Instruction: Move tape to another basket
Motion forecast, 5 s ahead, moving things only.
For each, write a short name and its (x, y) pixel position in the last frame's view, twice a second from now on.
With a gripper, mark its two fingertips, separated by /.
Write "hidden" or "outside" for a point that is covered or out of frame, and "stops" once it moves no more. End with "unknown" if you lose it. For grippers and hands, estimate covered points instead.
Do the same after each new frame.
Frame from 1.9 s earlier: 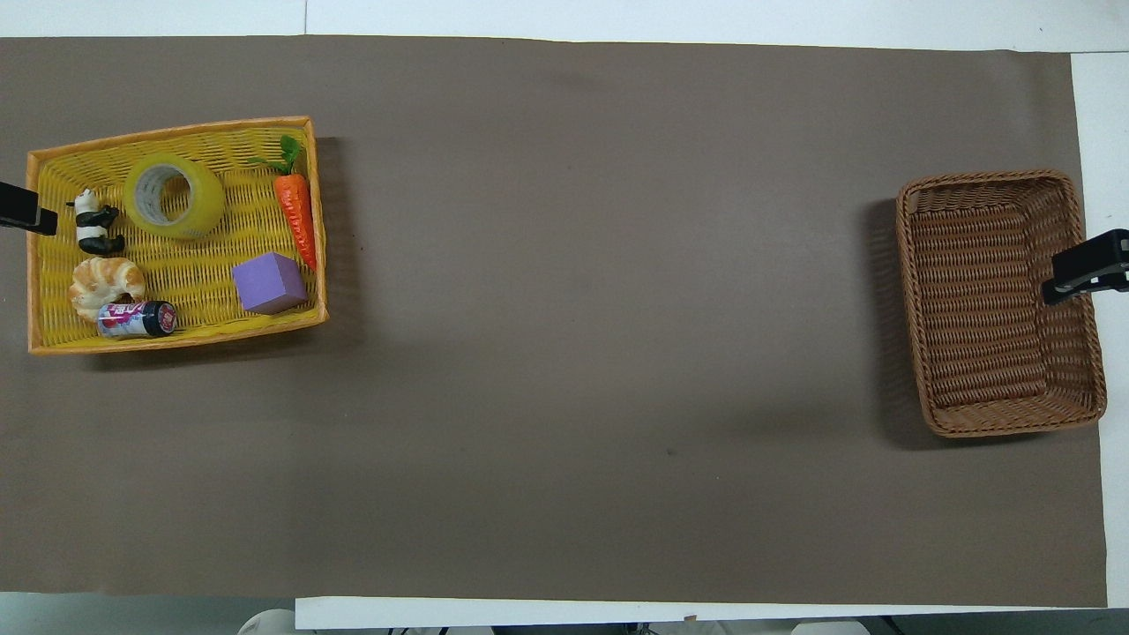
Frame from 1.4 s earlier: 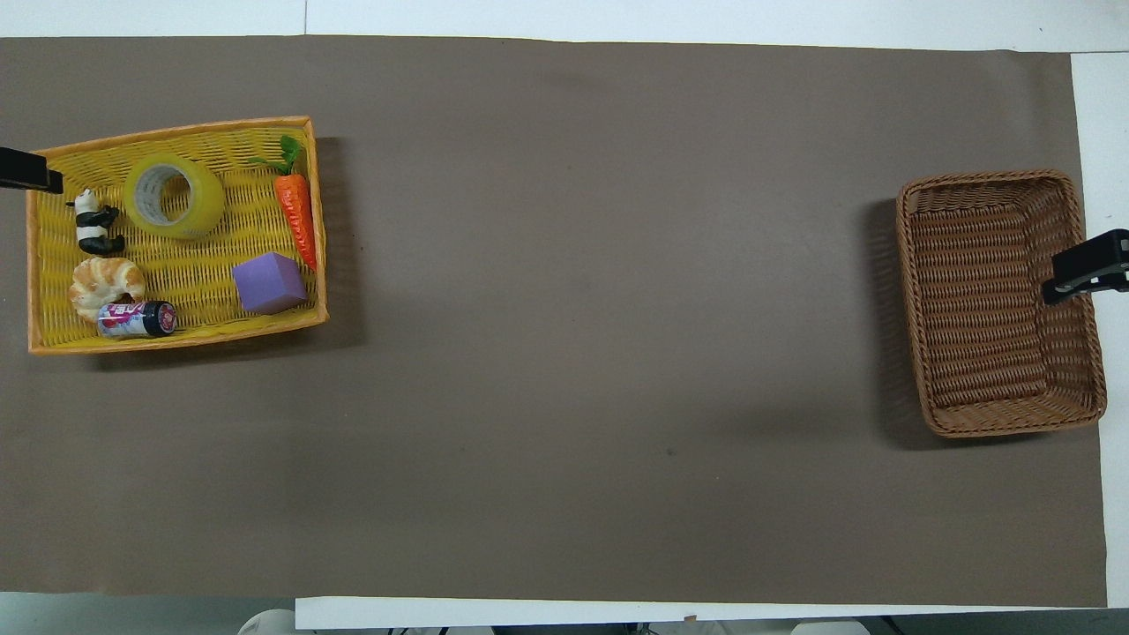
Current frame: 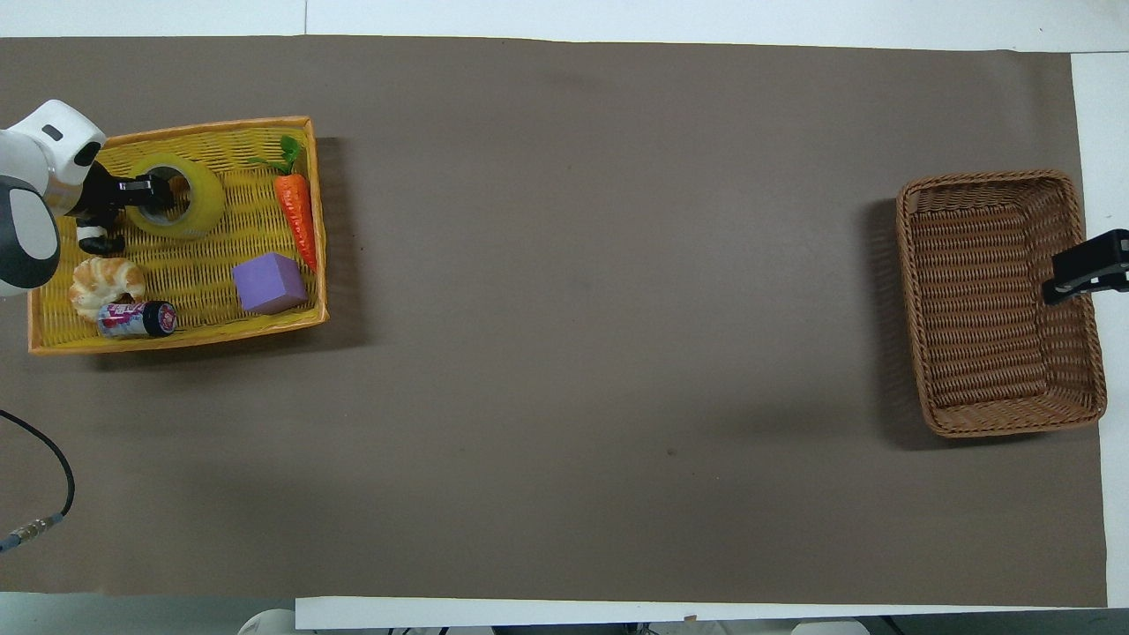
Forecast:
yellow tape roll: (175, 196) (173, 193) (182, 162) (232, 142) (490, 199) (520, 212) stops
robot's left gripper: (164, 196)/(129, 201) (155, 196)/(141, 197) (155, 176)/(140, 178) (279, 163)/(263, 167) (489, 218)/(472, 221) stops
robot's right gripper: outside/(1049, 294) outside/(1049, 294) outside/(1049, 294) outside/(1049, 294) outside/(1049, 294) outside/(1048, 294) (956, 265)/(891, 260) (690, 229)/(651, 204) (606, 230)/(575, 192) (574, 243)/(538, 209) (560, 236)/(539, 217)

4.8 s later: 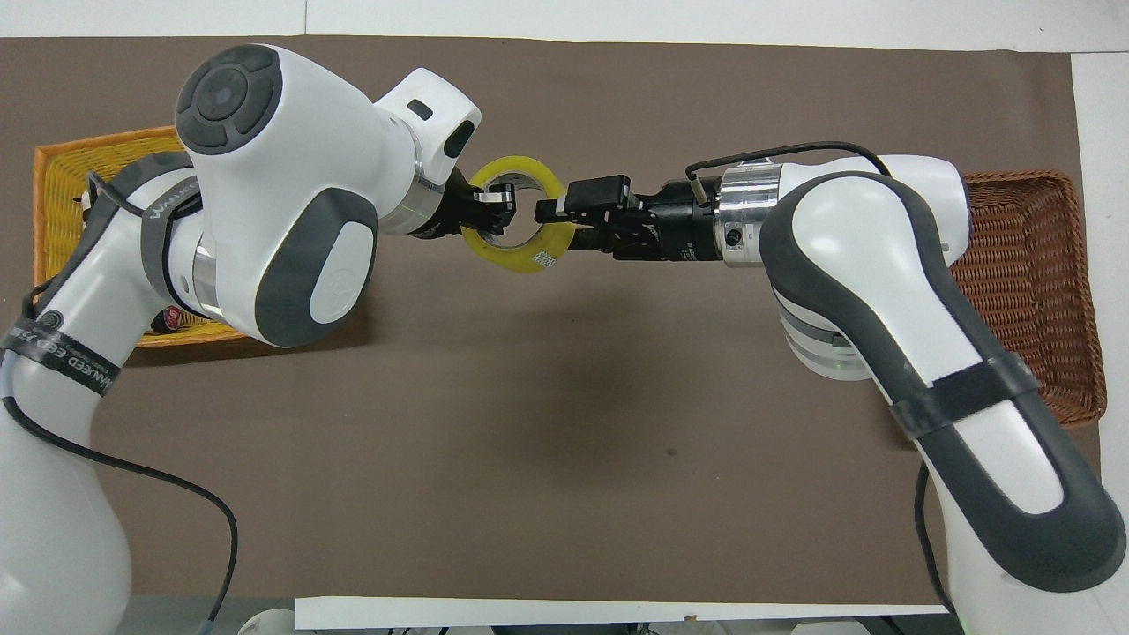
yellow tape roll: (519, 213) (517, 213) (520, 211) (644, 214) (866, 234) (971, 299) (975, 310) stops
robot's left gripper: (495, 224)/(478, 227) (493, 224)/(477, 227) (502, 207)/(451, 216) (211, 154)/(127, 182) outside outside outside outside (3, 224)/outside (17, 245)/outside (28, 262)/outside
robot's right gripper: (566, 239)/(538, 213) (560, 236)/(539, 217) (565, 233)/(544, 214) (607, 224)/(588, 205) (929, 255)/(924, 244) (1003, 305)/(999, 302) (1006, 314)/(1002, 314) (1017, 314)/(1007, 315) (1086, 245)/(1036, 264) outside/(1076, 276) outside/(1076, 296)

